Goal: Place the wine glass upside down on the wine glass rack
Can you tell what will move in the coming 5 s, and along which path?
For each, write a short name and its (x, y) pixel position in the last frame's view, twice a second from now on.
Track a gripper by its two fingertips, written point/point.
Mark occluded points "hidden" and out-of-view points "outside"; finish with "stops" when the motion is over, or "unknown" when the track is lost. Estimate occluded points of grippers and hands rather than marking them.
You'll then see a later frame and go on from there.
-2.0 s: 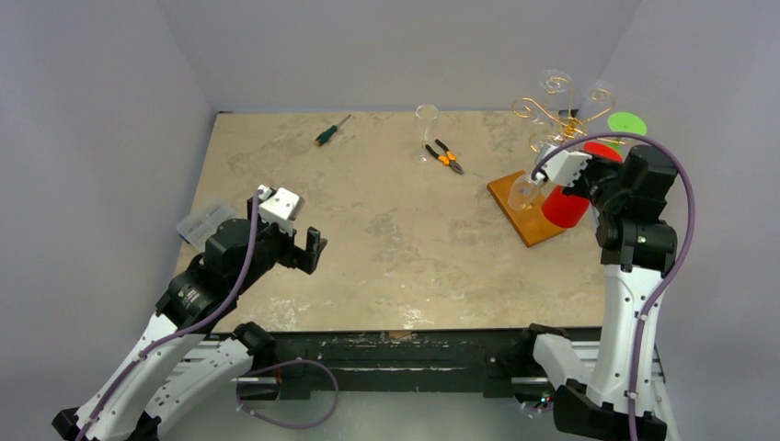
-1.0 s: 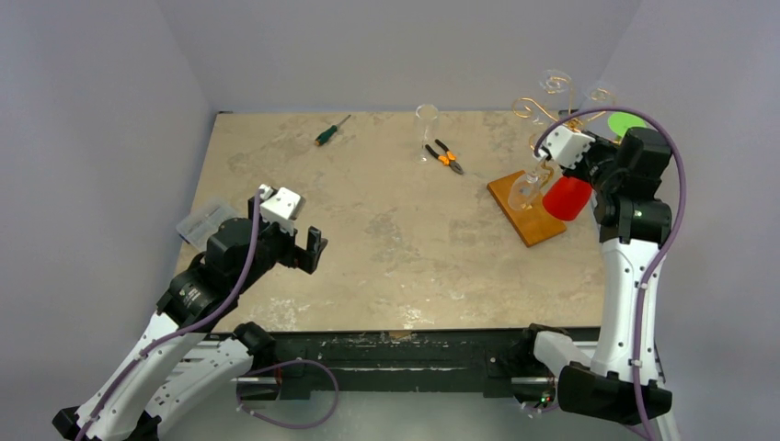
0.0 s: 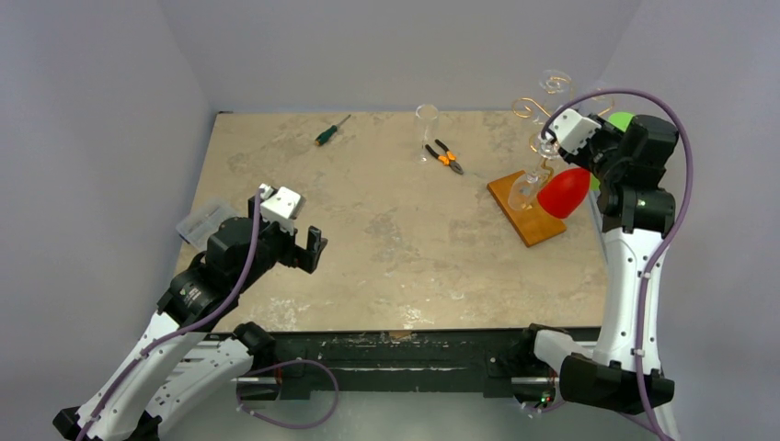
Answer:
robot's left gripper: (290, 220)/(325, 239) (289, 220)/(325, 239) (290, 220)/(325, 239) (289, 220)/(325, 238) (289, 220)/(325, 238) (289, 220)/(325, 238) (287, 219)/(323, 237) (284, 216)/(320, 232) (278, 213)/(314, 225) stops
robot's right gripper: (593, 142)/(603, 131) (591, 137)/(603, 125) (585, 138)/(598, 124) (582, 133)/(597, 118) (577, 123)/(599, 105) (547, 137)/(578, 112) (490, 151)/(511, 124) (425, 176)/(439, 144) (386, 147)/(403, 129) (415, 114)/(426, 108) (414, 118)/(421, 114)

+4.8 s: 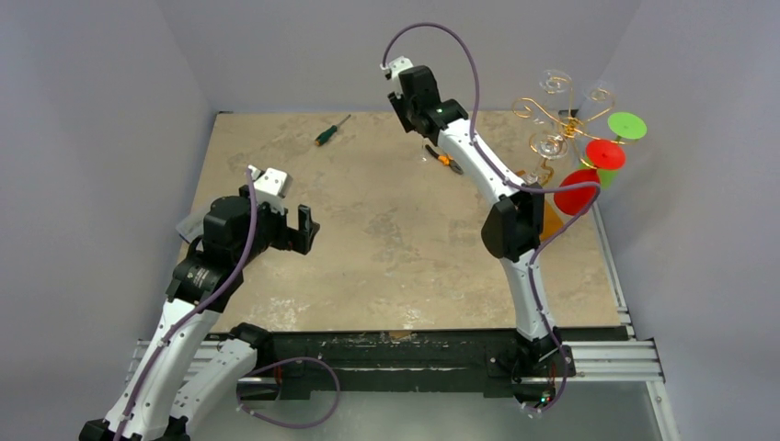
clear wine glass: (427, 132) (427, 132) (427, 132) (427, 132) (423, 133) (419, 142) (414, 170) (411, 186) stops
robot's right gripper: (411, 116)/(420, 111) (415, 116)/(421, 113) (415, 116)/(417, 114) (416, 115)/(416, 115) (412, 117)/(412, 117) (411, 122)/(411, 122) (406, 158)/(406, 158) (406, 175)/(406, 175) (403, 177)/(406, 175) (401, 186)/(403, 185) (400, 190)/(401, 190)

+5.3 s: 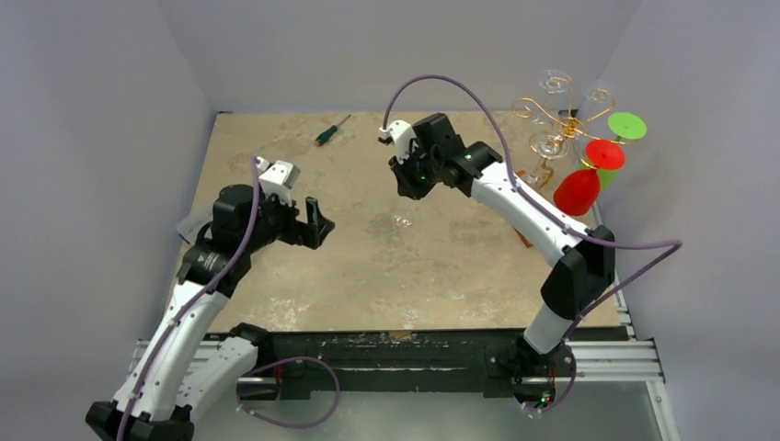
clear wine glass: (409, 192) (412, 198) (411, 202) (410, 203) (410, 203) (408, 203) (394, 201) (375, 195) (364, 199) (350, 218) (353, 236)
robot's left gripper: (301, 213)/(333, 223) (343, 230)/(360, 220) (361, 230)/(372, 214) (380, 233)/(387, 217) (387, 229)/(388, 221) (390, 230)/(390, 229) (374, 227)/(374, 227) (348, 215)/(348, 215) (325, 201)/(325, 201) (296, 207)/(296, 207) (310, 216)/(310, 216)
robot's right gripper: (401, 191)/(402, 190) (408, 196)/(408, 196) (407, 203)/(407, 203) (405, 204)/(405, 204) (403, 204)/(403, 203) (403, 203)/(403, 203) (403, 211)/(416, 192) (432, 216)/(445, 185) (455, 219)/(467, 185) (468, 214)/(484, 179) (464, 210)/(479, 177)

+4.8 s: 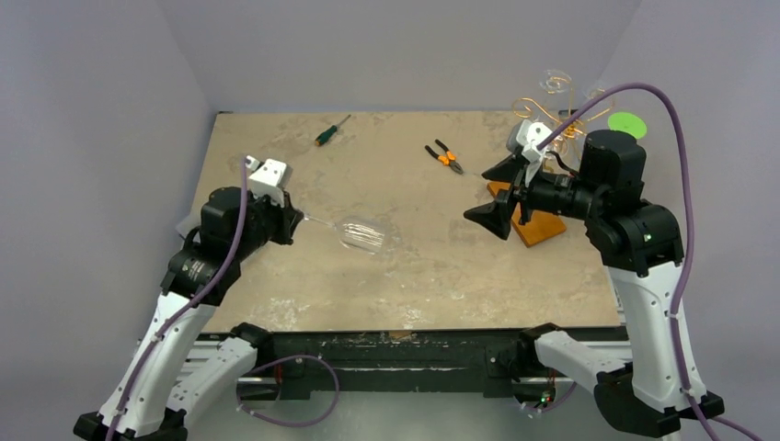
clear wine glass: (347, 230) (363, 245) (392, 233) (408, 221) (414, 218) (418, 213) (420, 209) (423, 199) (440, 172) (471, 150) (492, 141)
robot's left gripper: (301, 213)/(301, 213) (326, 210)/(326, 210) (373, 207)/(373, 207) (404, 202)/(404, 202) (414, 199)/(414, 199) (422, 197)/(422, 197) (426, 194)/(426, 194) (430, 192)/(430, 197) (379, 176)/(402, 208) (292, 185)/(331, 217) (286, 203)/(323, 231)
robot's right gripper: (466, 210)/(481, 177) (464, 205)/(479, 172) (455, 193)/(470, 168) (440, 185)/(448, 179) (438, 178)/(442, 177) (434, 178)/(438, 180) (434, 181)/(436, 183) (432, 180)/(432, 180) (451, 147)/(451, 147) (491, 124)/(491, 124) (512, 121)/(512, 121)

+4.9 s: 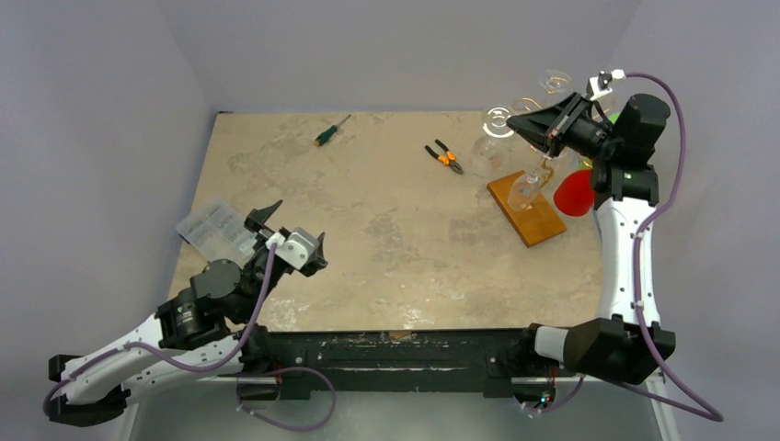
clear wine glass: (491, 141) (503, 136) (512, 132) (518, 127) (523, 124) (527, 119) (530, 114) (531, 108) (529, 106) (521, 107) (514, 107)
robot's right gripper: (510, 121)/(510, 121) (526, 116)/(526, 116) (530, 113)/(530, 113) (538, 107)/(538, 107) (544, 105)/(544, 105) (547, 101)/(547, 101) (551, 96)/(551, 96) (553, 90)/(553, 90) (551, 88)/(551, 88) (541, 85)/(541, 85) (531, 88)/(531, 88)

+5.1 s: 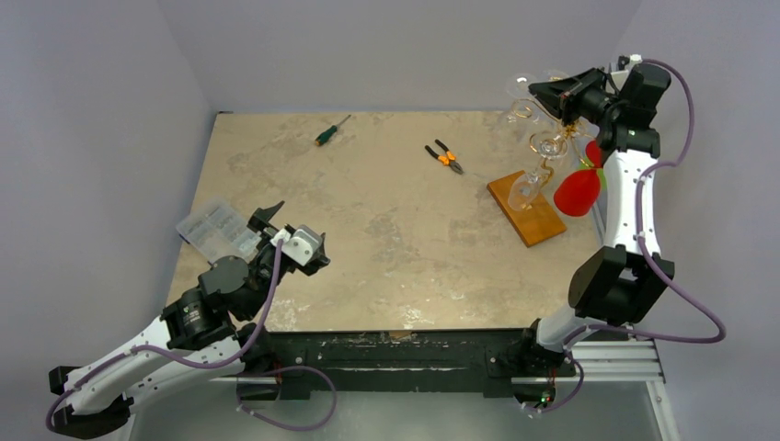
clear wine glass: (513, 107) (515, 112) (522, 117) (522, 120) (521, 123) (520, 128) (518, 129) stops
robot's right gripper: (531, 87)/(531, 87) (531, 92)/(531, 92) (540, 97)/(540, 97) (542, 99)/(542, 99) (542, 99)/(542, 100) (540, 103)/(540, 104) (540, 99)/(541, 107) (551, 89)/(552, 103) (565, 80)/(568, 94) (591, 77)/(594, 88) (586, 81)/(591, 86)

